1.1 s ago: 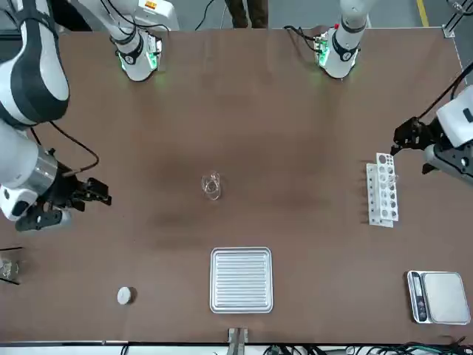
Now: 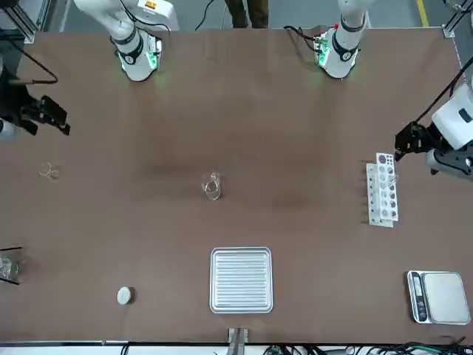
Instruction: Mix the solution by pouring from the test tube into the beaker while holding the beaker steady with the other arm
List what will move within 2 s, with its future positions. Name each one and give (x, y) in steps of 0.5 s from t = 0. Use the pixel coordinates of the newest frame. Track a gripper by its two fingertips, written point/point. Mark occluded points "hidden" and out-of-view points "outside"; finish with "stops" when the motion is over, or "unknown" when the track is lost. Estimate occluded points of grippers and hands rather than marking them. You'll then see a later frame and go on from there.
right gripper: (396, 160)/(432, 175) (398, 145)/(435, 154) (396, 139)/(433, 146) (391, 135)/(425, 142) (390, 133)/(423, 141)

